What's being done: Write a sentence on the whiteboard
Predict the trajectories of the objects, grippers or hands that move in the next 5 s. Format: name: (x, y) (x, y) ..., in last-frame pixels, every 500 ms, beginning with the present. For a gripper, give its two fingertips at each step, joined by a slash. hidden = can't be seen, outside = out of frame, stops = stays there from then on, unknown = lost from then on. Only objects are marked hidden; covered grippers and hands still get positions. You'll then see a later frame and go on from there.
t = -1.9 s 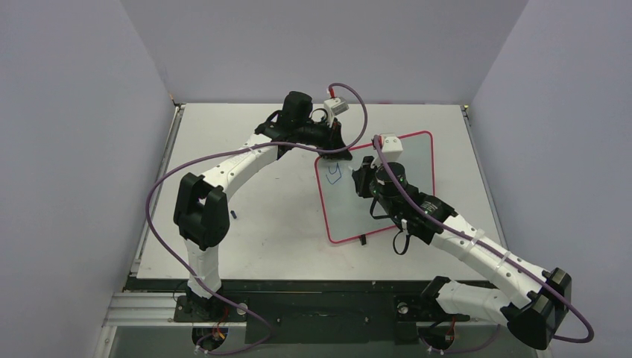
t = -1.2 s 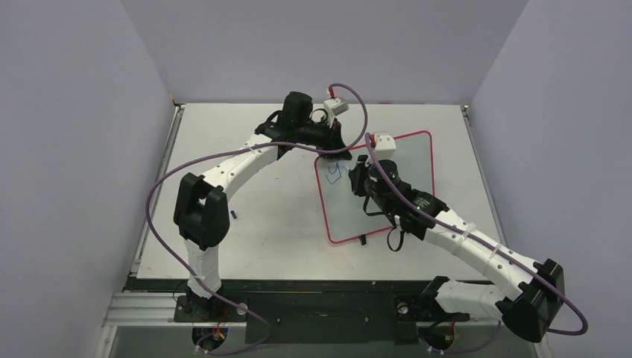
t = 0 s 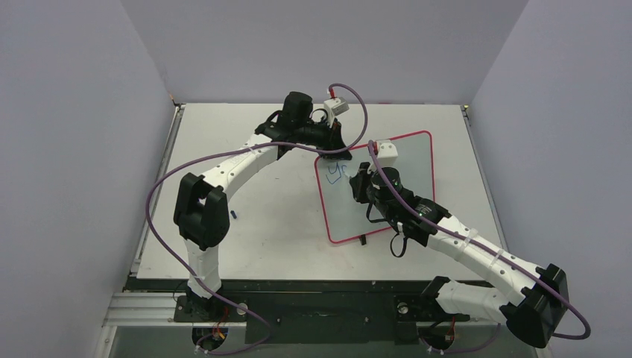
white marker with blue tip: (352, 179) (353, 175) (352, 170) (355, 168) (357, 168) (358, 173) (360, 177) (362, 170) (362, 166) (364, 172) (367, 177)
robot's right gripper: (353, 180)/(356, 179) (354, 176)/(357, 176) (353, 172)/(356, 172) (356, 170)/(359, 169) (358, 168)/(361, 168) (359, 174)/(362, 174) (362, 179)/(365, 178) (365, 170)/(368, 170) (364, 165)/(367, 165) (365, 174)/(368, 174) (368, 178)/(371, 178)

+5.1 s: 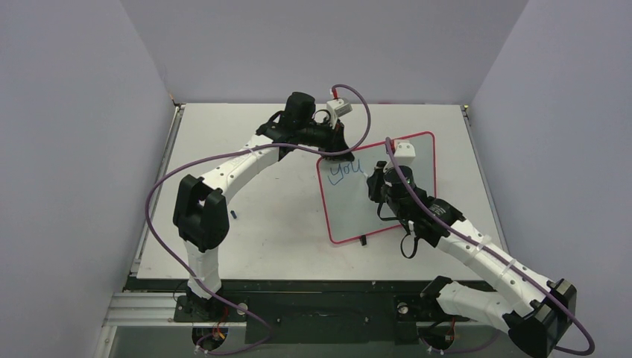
white marker with blue tip: (368, 178) (376, 162) (372, 157) (375, 158) (378, 160) (378, 161) (376, 163) (376, 167) (378, 173) (377, 170) (378, 165)
robot's right gripper: (370, 180)/(373, 180) (377, 164)/(380, 164) (374, 159)/(377, 159) (373, 163)/(376, 163) (372, 164)/(375, 165) (380, 164)/(383, 164) (377, 165)/(380, 165) (379, 170)/(382, 170) (380, 174)/(383, 175) (379, 172)/(382, 173) (380, 166)/(383, 167)

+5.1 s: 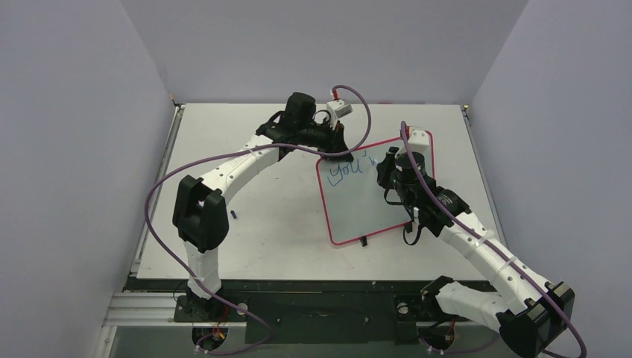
white marker with blue tip: (378, 164) (386, 158) (394, 158) (391, 163) (391, 162) (391, 161) (388, 160) (388, 162) (390, 166) (395, 167) (387, 174)
robot's right gripper: (380, 166)/(383, 166) (385, 160)/(388, 161) (397, 160)/(401, 161) (390, 166)/(393, 166) (394, 164)/(397, 164) (392, 161)/(395, 162) (389, 160)/(392, 160) (387, 165)/(390, 166) (392, 169)/(395, 170) (399, 167)/(402, 168) (391, 174)/(394, 174)

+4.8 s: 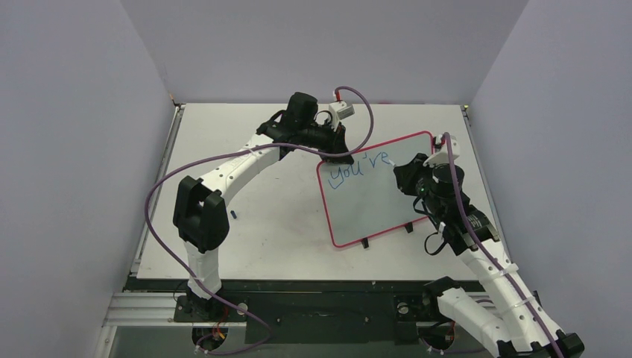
white marker with blue tip: (396, 168) (370, 186) (348, 199) (339, 204) (338, 203) (336, 204) (336, 205) (339, 209) (340, 202) (342, 200) (347, 208)
robot's right gripper: (397, 169)/(400, 169) (370, 189)/(372, 189) (348, 201)/(351, 200) (340, 204)/(343, 203) (339, 204)/(342, 203) (337, 205)/(340, 204) (337, 206)/(340, 205) (340, 210)/(343, 209) (342, 202)/(345, 201) (343, 201)/(346, 200) (348, 209)/(351, 208)

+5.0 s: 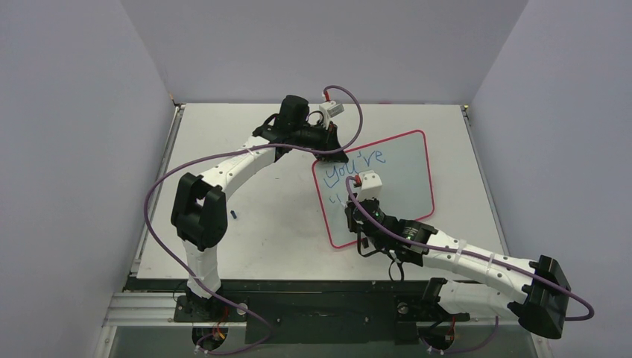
white marker with blue tip: (347, 209) (349, 199) (352, 194) (356, 196) (357, 197) (357, 195) (356, 194) (357, 199) (358, 203) (355, 193) (355, 189)
robot's right gripper: (348, 209)/(351, 208) (351, 198)/(354, 198) (353, 194)/(356, 193) (357, 197)/(360, 196) (358, 197)/(362, 197) (359, 196)/(362, 196) (358, 195)/(361, 194) (359, 199)/(362, 199) (360, 204)/(363, 203) (356, 191)/(359, 191) (355, 191)/(358, 191)

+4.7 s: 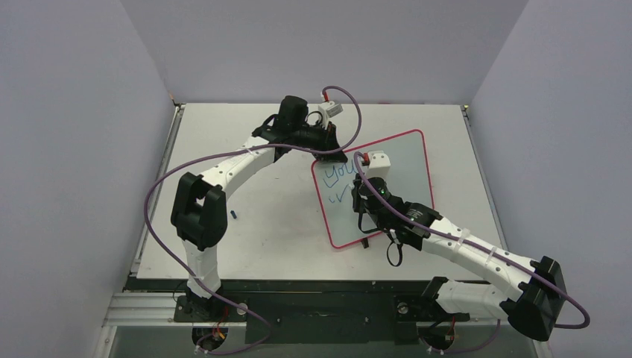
white marker with blue tip: (354, 190) (356, 189) (358, 188) (360, 187) (360, 189) (361, 196) (361, 197) (360, 193) (361, 187) (362, 184) (365, 179)
robot's right gripper: (355, 191)/(358, 190) (357, 193)/(360, 192) (358, 190)/(361, 190) (362, 187)/(365, 187) (361, 191)/(364, 191) (363, 197)/(366, 197) (363, 199)/(366, 199) (363, 194)/(366, 194) (363, 189)/(366, 188) (363, 186)/(366, 185) (365, 178)/(368, 178)

